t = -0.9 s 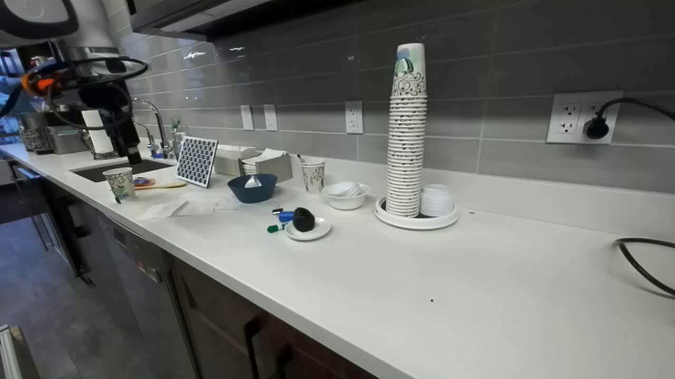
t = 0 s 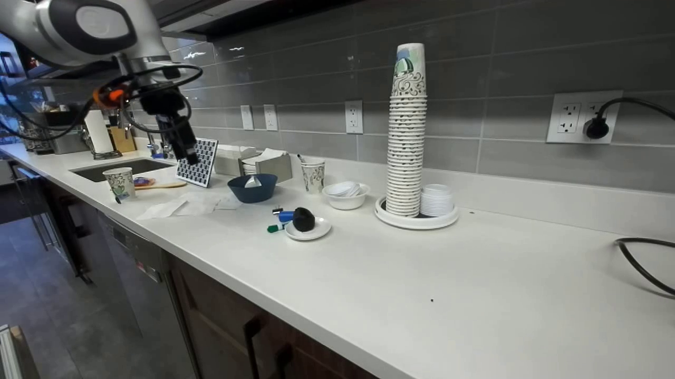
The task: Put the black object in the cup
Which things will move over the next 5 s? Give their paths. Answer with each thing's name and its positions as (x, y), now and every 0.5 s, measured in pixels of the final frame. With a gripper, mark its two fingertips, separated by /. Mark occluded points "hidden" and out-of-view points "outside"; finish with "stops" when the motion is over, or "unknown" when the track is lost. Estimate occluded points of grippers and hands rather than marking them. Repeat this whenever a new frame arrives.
black rounded object: (304, 219) (304, 219) (304, 219) (304, 219) (304, 220) (302, 215) (296, 185) (283, 154) (284, 141) (299, 142) (311, 150)
gripper: (194, 163)/(183, 159) (238, 172)/(231, 167) (263, 182)/(250, 179) (293, 217)/(276, 211) (306, 217)/(292, 209) (305, 223)/(299, 219) (298, 192)/(295, 190) (277, 151)/(274, 149) (289, 136)/(287, 133) (302, 143)/(300, 140) (310, 146)/(307, 143)

